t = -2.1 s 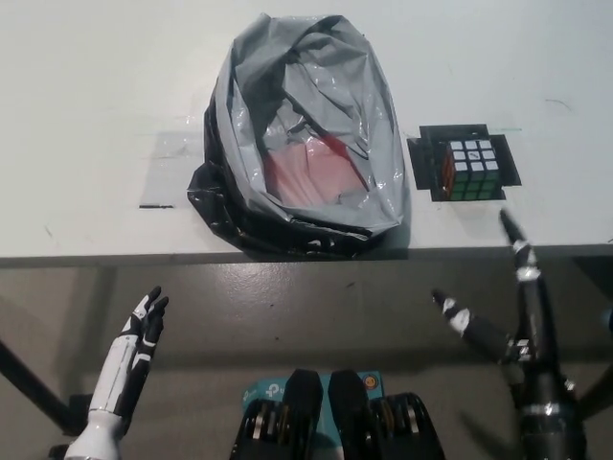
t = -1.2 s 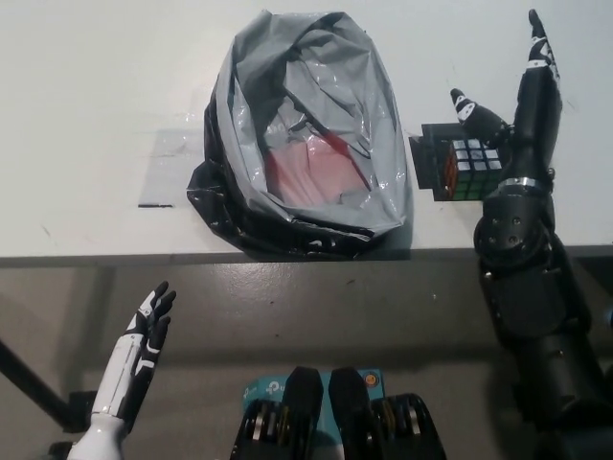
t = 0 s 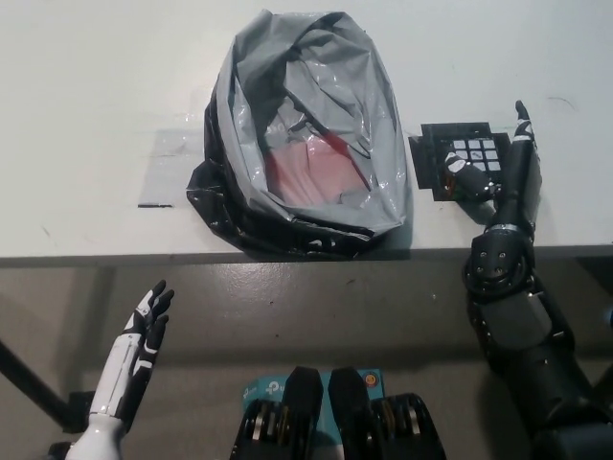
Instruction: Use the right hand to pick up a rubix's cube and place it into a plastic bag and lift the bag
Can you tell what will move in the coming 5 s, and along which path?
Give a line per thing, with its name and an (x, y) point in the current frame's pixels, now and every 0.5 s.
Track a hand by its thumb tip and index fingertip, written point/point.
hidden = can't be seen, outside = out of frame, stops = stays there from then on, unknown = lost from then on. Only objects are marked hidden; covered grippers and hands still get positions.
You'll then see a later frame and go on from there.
Rubik's cube: (474, 170) (474, 170) (474, 170) (474, 170) (474, 169) (474, 168) (472, 167) (470, 164) (474, 161) (476, 157) (497, 147)
right robot hand: (447, 149)/(518, 102) (439, 144)/(513, 89) (424, 116)/(517, 41) (432, 167)/(506, 101) (443, 187)/(514, 123) (439, 175)/(513, 109) (428, 171)/(502, 110) (432, 172)/(503, 115) (446, 160)/(508, 116) (470, 143)/(494, 133) (501, 130)/(520, 140)

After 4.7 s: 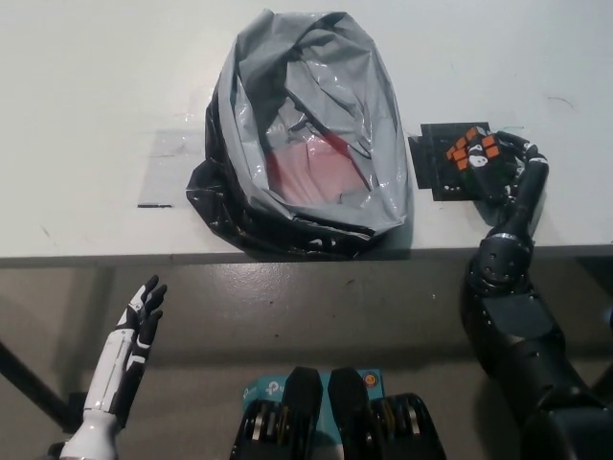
Rubik's cube: (478, 157) (509, 140) (514, 112) (481, 30) (419, 25) (372, 76) (332, 95) (298, 111) (284, 129) stops
left robot hand: (161, 310)/(156, 276) (160, 316)/(156, 282) (158, 328)/(155, 293) (158, 329)/(154, 294) (159, 329)/(155, 294) (162, 331)/(157, 294) (168, 327)/(160, 289) (170, 322)/(162, 283) stops
right robot hand: (475, 142)/(497, 134) (519, 123)/(535, 144) (538, 96)/(547, 120) (520, 18)/(522, 33) (451, 3)/(453, 6) (390, 50)/(400, 49) (340, 78)/(368, 61) (288, 86)/(327, 27) (270, 64)/(338, 5) (335, 49)/(417, 0) (374, 108)/(418, 18)

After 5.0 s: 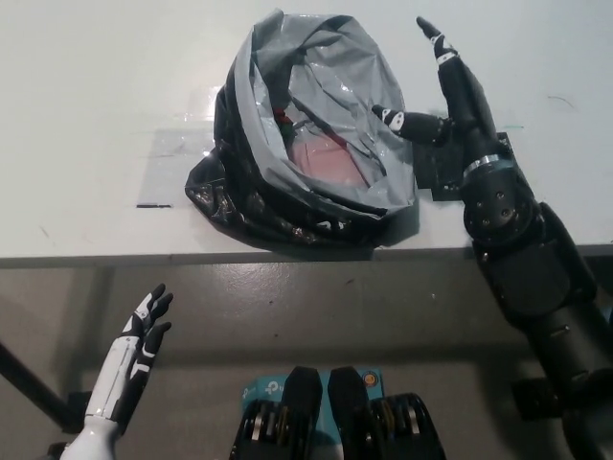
Rubik's cube: (282, 130) (282, 130) (282, 130) hidden hidden (289, 147) hidden hidden hidden hidden hidden
black and grey plastic bag: (306, 135) (306, 135) (306, 136) (312, 139) (319, 132) (323, 121) (308, 82) (287, 27) (259, 3) (259, 49) (271, 99)
left robot hand: (170, 324)/(163, 284) (170, 324)/(163, 284) (170, 324)/(164, 285) (170, 326)/(163, 286) (172, 330)/(163, 288) (175, 333)/(163, 288) (178, 335)/(165, 288) (179, 336)/(166, 288) (178, 332)/(167, 286) (179, 328)/(169, 283) (184, 326)/(172, 282)
right robot hand: (374, 108)/(418, 18) (364, 126)/(405, 43) (361, 148)/(398, 75) (381, 161)/(408, 110) (404, 125)/(415, 97) (421, 81)/(425, 69) (402, 26)/(411, 22) outside outside (321, 0)/(335, 0) (317, 0)/(340, 0)

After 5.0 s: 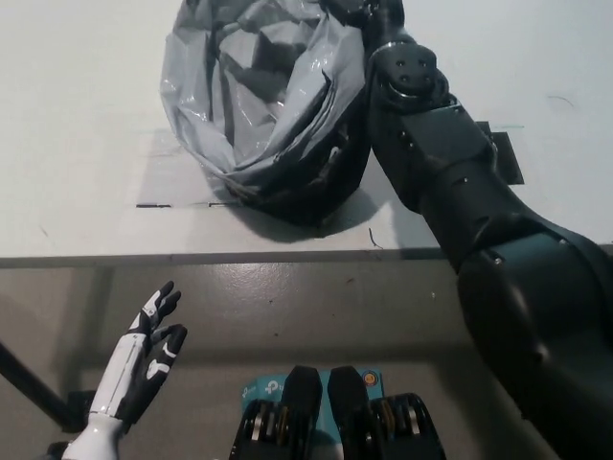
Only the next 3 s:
black and grey plastic bag: (271, 99) (297, 102) stops
left robot hand: (184, 326)/(172, 282) (187, 327)/(174, 282) (189, 327)/(177, 282) (187, 318)/(179, 276) (182, 295)/(182, 259) (183, 284)/(184, 249) (182, 291)/(183, 256)
right robot hand: (317, 0)/(340, 0) (308, 9)/(350, 0) outside outside (435, 103)/(525, 48) (453, 271)/(529, 160) (436, 317)/(504, 221)

